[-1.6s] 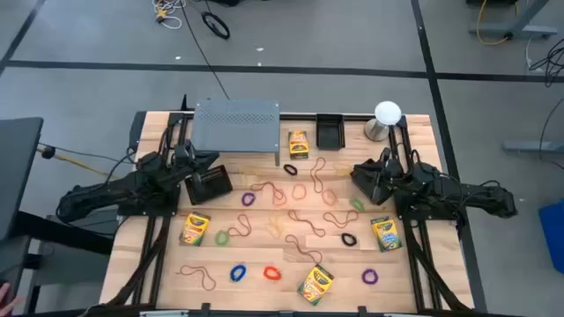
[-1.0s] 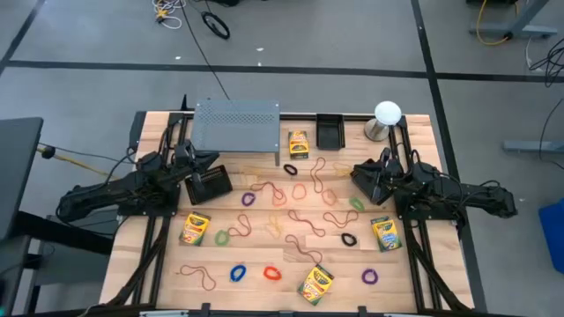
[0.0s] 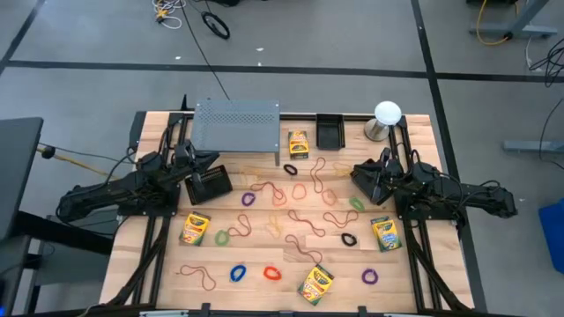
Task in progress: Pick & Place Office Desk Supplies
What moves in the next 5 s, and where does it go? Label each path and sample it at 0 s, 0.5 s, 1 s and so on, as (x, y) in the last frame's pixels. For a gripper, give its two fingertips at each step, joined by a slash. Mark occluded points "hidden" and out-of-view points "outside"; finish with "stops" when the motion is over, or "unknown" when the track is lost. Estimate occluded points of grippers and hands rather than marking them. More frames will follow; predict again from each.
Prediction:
black plastic basket: (209, 185) (209, 185) (209, 185) (209, 185) (209, 185) (209, 185) (209, 185) (207, 181) (207, 179) (214, 184) (225, 193)
purple hair tie: (248, 199) (248, 199) (248, 199) (248, 199) (248, 199) (248, 199) (248, 199) (248, 199) (248, 199) (252, 201) (259, 204)
robot's left gripper: (220, 154)/(220, 155) (220, 154)/(220, 155) (220, 154)/(220, 155) (218, 151)/(218, 151) (225, 171)/(225, 171) (217, 190)/(219, 193) (214, 197)/(217, 205) (212, 194)/(216, 201) (214, 192)/(216, 200) (208, 190)/(210, 197) (223, 196)/(223, 197)
robot's right gripper: (353, 168)/(354, 166) (353, 168)/(354, 166) (364, 158)/(364, 156) (345, 171)/(345, 171) (340, 172)/(340, 172) stops

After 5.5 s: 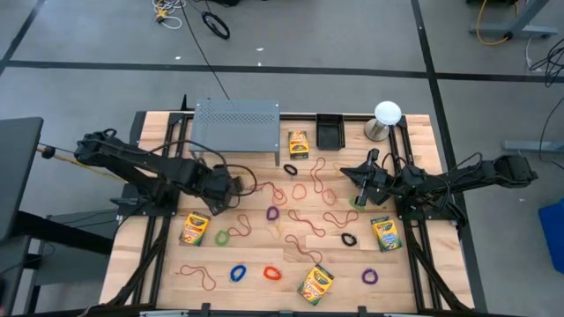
black plastic basket: (220, 189) (211, 174) (223, 146) (235, 118) (234, 122) (234, 124) (234, 124) (232, 124) (224, 122) (215, 120) (209, 118)
robot's left gripper: (218, 187)/(218, 187) (207, 178)/(207, 178) (209, 129)/(209, 129) (228, 113)/(228, 113) (233, 127)/(235, 132) (225, 108)/(230, 117) (230, 104)/(235, 112) (229, 109)/(231, 112) (217, 106)/(217, 106) (204, 112)/(205, 112) (195, 116)/(196, 116)

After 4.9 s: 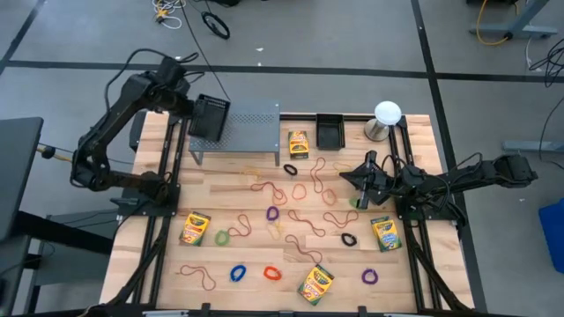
robot's left gripper: (195, 114)/(196, 114) (196, 117)/(197, 118) (191, 115)/(196, 116) (204, 115)/(206, 116) (201, 120)/(201, 120) (197, 119)/(197, 119) (200, 116)/(200, 116) (195, 112)/(195, 112) (199, 106)/(199, 106) (240, 120)/(240, 120) (273, 156)/(273, 156)
robot's right gripper: (339, 174)/(339, 173) (339, 173)/(339, 173) (339, 174)/(339, 173) (340, 173)/(340, 172) (340, 173)/(340, 173) (340, 173)/(340, 173) (340, 173)/(340, 173) (340, 173)/(340, 173) (340, 173)/(340, 173) (335, 167)/(335, 167) (347, 162)/(347, 161)

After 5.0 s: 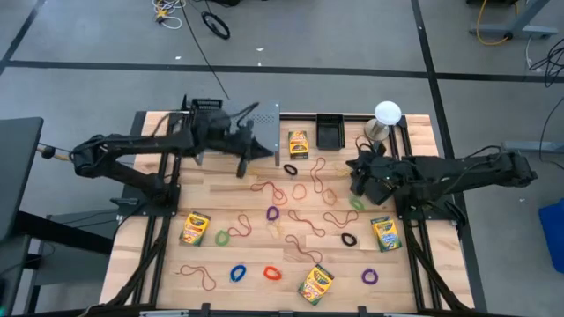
black plastic basket: (330, 131) (330, 131) (330, 131) (330, 131) (319, 155) (305, 185) (259, 190) (253, 192) stops
robot's left gripper: (273, 156)/(273, 156) (273, 173)/(273, 174) (273, 177)/(273, 177) (269, 173)/(269, 174) (269, 172)/(269, 173) (261, 166)/(261, 166) (247, 167)/(247, 167) (247, 168)/(247, 169) (248, 173)/(248, 174) (252, 184)/(252, 184) (256, 202)/(256, 203)
robot's right gripper: (347, 162)/(347, 161) (346, 155)/(351, 148) (334, 151)/(336, 141) (335, 151)/(336, 144) (334, 149)/(334, 149) (309, 204)/(310, 204) (265, 210)/(265, 209) (262, 214)/(262, 208) (274, 209)/(274, 208) (299, 188)/(299, 188) (312, 180)/(312, 180)

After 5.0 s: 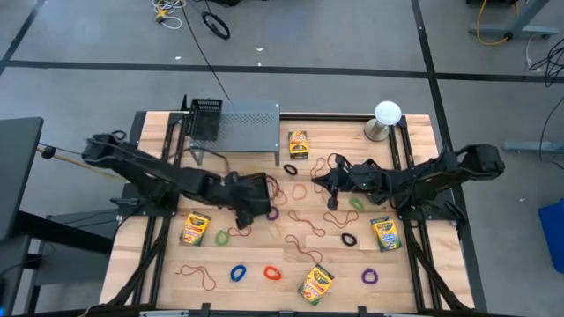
black plastic basket: (253, 192) (253, 192) (253, 192) (253, 190) (251, 155) (243, 124) (236, 122) stops
robot's left gripper: (256, 202)/(256, 203) (258, 207)/(261, 216) (259, 211)/(262, 218) (260, 207)/(261, 208) (251, 172)/(251, 173) (247, 141)/(247, 141) (242, 138)/(242, 139) (241, 136)/(242, 138) (240, 132)/(242, 138) (237, 126)/(240, 137) (213, 113)/(221, 123)

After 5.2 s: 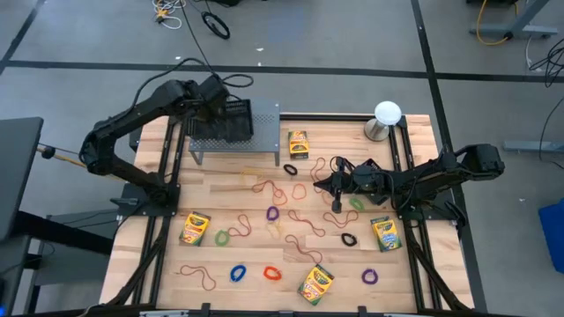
black plastic basket: (374, 181) (374, 181) (374, 181) (374, 181) (374, 181) (374, 181) (370, 181) (363, 181) (346, 183) (315, 190) (285, 196)
robot's left gripper: (214, 114)/(220, 122) (237, 136)/(237, 138) (230, 141)/(231, 141) (225, 138)/(225, 138) (246, 141)/(246, 141) (269, 174)/(269, 174) (272, 185)/(272, 186) stops
robot's right gripper: (314, 185)/(314, 185) (314, 185)/(314, 185) (314, 185)/(314, 185) (314, 185)/(314, 185) (314, 185)/(314, 185) (318, 184)/(318, 183) (355, 189)/(358, 187) (355, 186)/(359, 183) (325, 184)/(325, 184) (302, 210)/(301, 209) (293, 212)/(290, 209)

